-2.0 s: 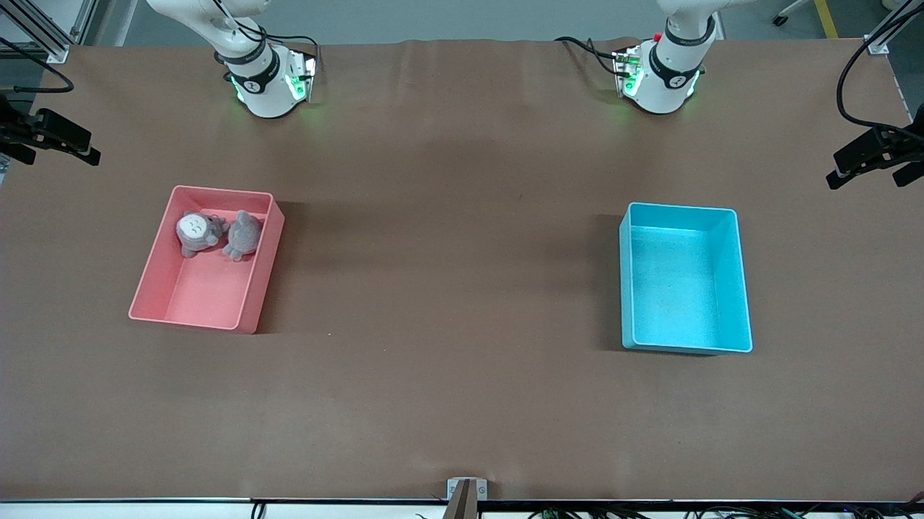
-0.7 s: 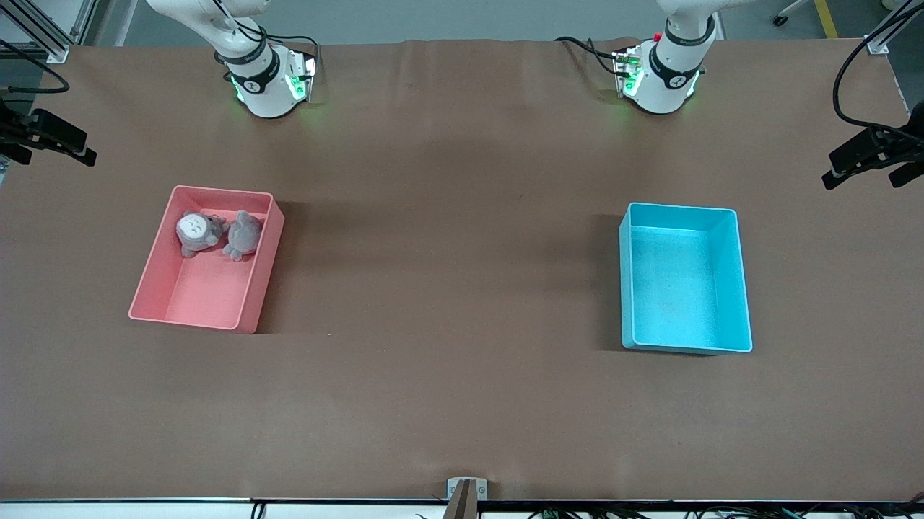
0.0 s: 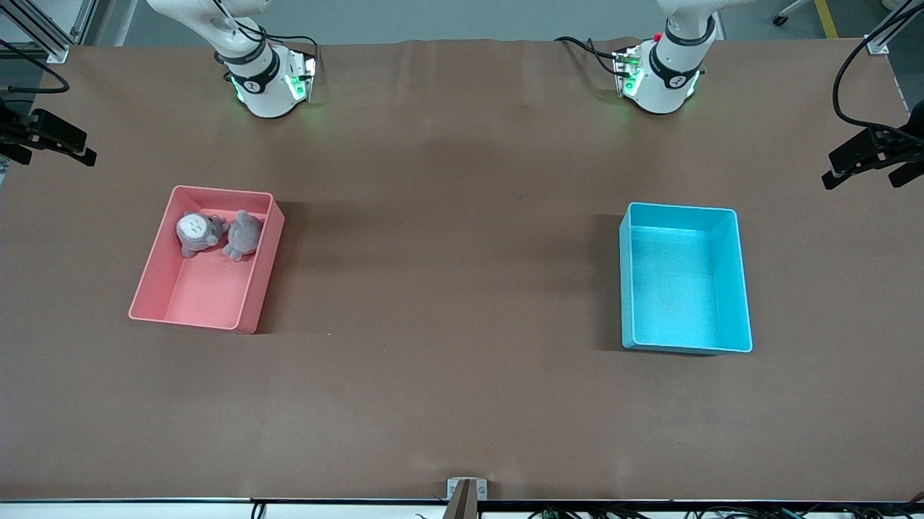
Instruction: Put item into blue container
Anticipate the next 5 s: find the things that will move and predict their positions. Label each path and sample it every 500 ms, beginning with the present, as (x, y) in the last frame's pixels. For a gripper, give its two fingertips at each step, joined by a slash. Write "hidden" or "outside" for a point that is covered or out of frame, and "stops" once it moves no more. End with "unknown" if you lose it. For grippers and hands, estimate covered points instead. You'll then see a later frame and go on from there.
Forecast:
robot's right gripper: (33, 159)/(93, 160) (33, 159)/(93, 160) (33, 159)/(93, 161) (30, 160)/(91, 161) (20, 159)/(81, 161) (33, 208)/(87, 212) (96, 236)/(140, 241) (179, 239)/(213, 249) (206, 230)/(239, 240) (221, 227)/(252, 238) (230, 226)/(261, 237)

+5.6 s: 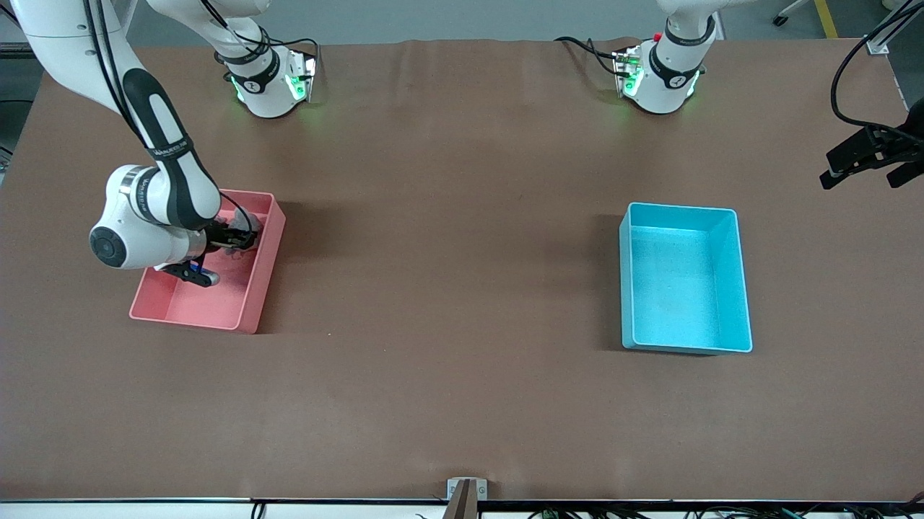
plain gray plush toy: (241, 234) (224, 237) (253, 237) (345, 247) (431, 263) (466, 269) (469, 277) stops
robot's left gripper: (825, 184)/(888, 183) (825, 184)/(888, 183) (826, 184)/(888, 183) (825, 184)/(888, 183) (789, 201)/(847, 202) (734, 220)/(784, 225) (651, 247)/(696, 253) (562, 261)/(604, 263) (488, 264)/(527, 264) (469, 273)/(506, 274) (455, 268)/(492, 270)
robot's right gripper: (236, 227)/(253, 233) (227, 233)/(236, 236) (223, 232)/(232, 236) (343, 242)/(351, 249) (431, 261)/(436, 269) (469, 266)/(474, 273) (469, 258)/(484, 281) (421, 263)/(451, 288) (300, 256)/(342, 267) (194, 252)/(238, 249) (167, 251)/(213, 248)

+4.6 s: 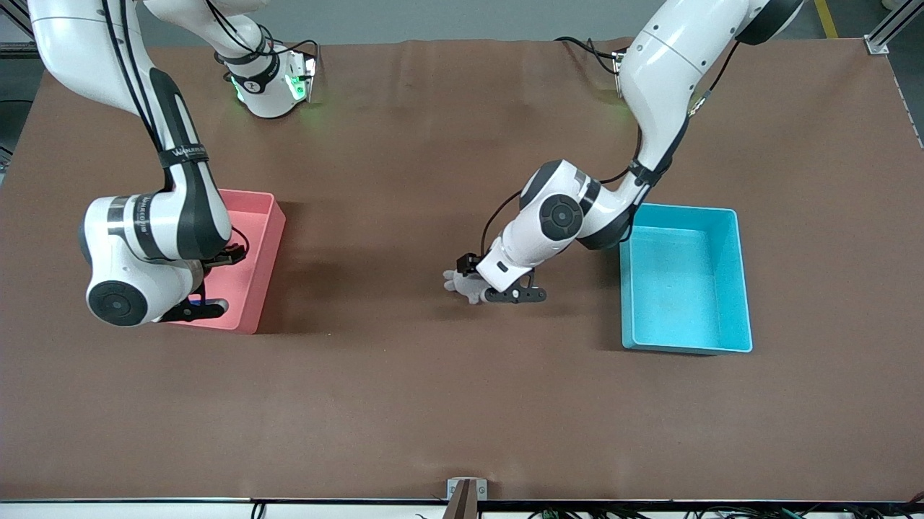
plain gray plush toy: (468, 281) (468, 281) (468, 281) (468, 283) (492, 281) (593, 268) (712, 254) (710, 261) (707, 268) (701, 274) (700, 277)
robot's left gripper: (464, 272)/(501, 273) (455, 268)/(492, 269) (459, 274)/(494, 276) (464, 279)/(483, 280) (482, 280)/(493, 281) (618, 246)/(631, 249) (720, 246)/(732, 250) (718, 255)/(730, 259) (703, 261)/(715, 266) (705, 266)/(718, 271) (693, 263)/(725, 271)
robot's right gripper: (190, 250)/(234, 247) (159, 251)/(205, 248) (166, 236)/(209, 237) (183, 228)/(224, 231) (177, 230)/(219, 234) (175, 230)/(216, 234) (178, 228)/(217, 231) (184, 227)/(212, 230) (192, 228)/(202, 229) (190, 229)/(198, 230) (173, 238)/(182, 239)

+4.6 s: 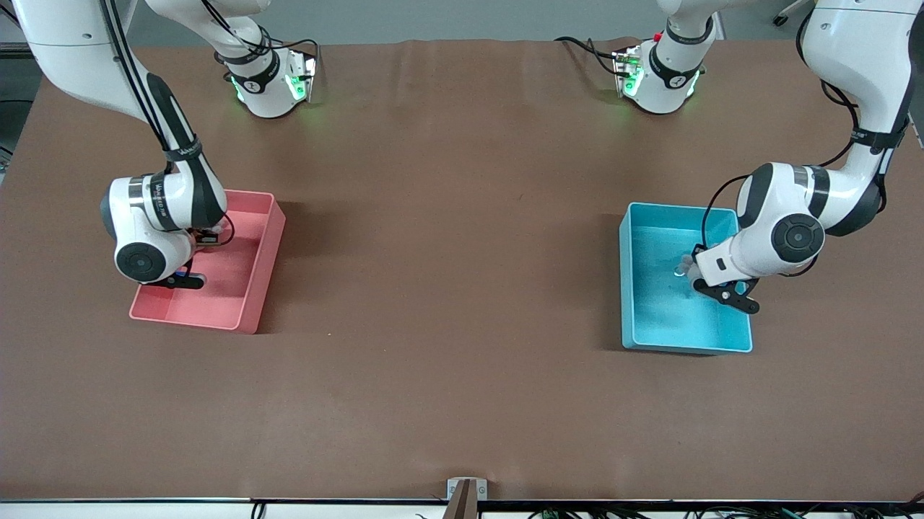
gray and white plush toy: (198, 235) (201, 242) (227, 250) (348, 257) (432, 261) (455, 271) (449, 275) stops
robot's left gripper: (704, 266)/(718, 272) (693, 260)/(731, 269) (698, 212)/(753, 221) (635, 208)/(688, 209) (564, 218)/(615, 222) (563, 225)/(613, 228) (565, 226)/(615, 230) (550, 248)/(600, 253) (494, 269)/(537, 274) (431, 269)/(469, 274) (425, 273)/(461, 278)
robot's right gripper: (187, 229)/(195, 230) (174, 241)/(182, 242) (208, 247)/(217, 249) (342, 252)/(349, 257) (430, 254)/(435, 258) (450, 254)/(465, 266) (429, 260)/(461, 282) (317, 273)/(359, 280) (180, 275)/(229, 280) (103, 270)/(152, 275) (100, 266)/(149, 271)

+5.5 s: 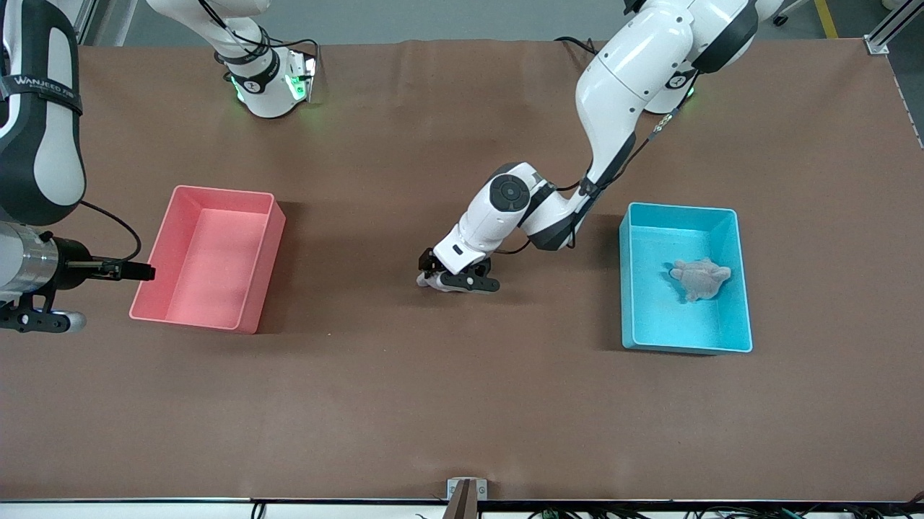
gray and white plush toy: (445, 275) (443, 275) (466, 281) (566, 265) (684, 251) (681, 265) (673, 275) (665, 286) stops
robot's left gripper: (427, 275)/(461, 280) (429, 273)/(456, 277) (450, 282)/(465, 285) (540, 243)/(556, 247) (680, 241)/(696, 249) (675, 259)/(690, 266) (667, 275)/(681, 281) (657, 281)/(674, 289) (653, 282)/(689, 299) (692, 271)/(736, 288) (741, 220)/(799, 224)
robot's right gripper: (103, 269)/(151, 273) (103, 264)/(151, 268) (93, 259)/(143, 263) (73, 242)/(127, 245) (42, 198)/(99, 201) (28, 168)/(87, 170) (25, 156)/(85, 157) (31, 148)/(90, 149) (39, 150)/(97, 151) (29, 149)/(89, 150) (27, 147)/(87, 147)

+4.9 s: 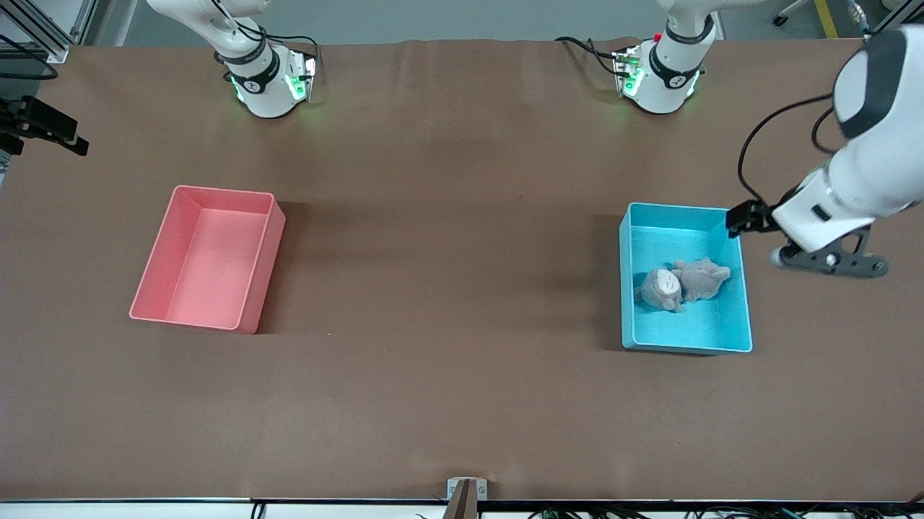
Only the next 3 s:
robot's left gripper: (733, 233)/(789, 241) (753, 197)/(812, 196) (770, 187)/(831, 182) (778, 185)/(841, 187) (791, 187)/(854, 188) stops

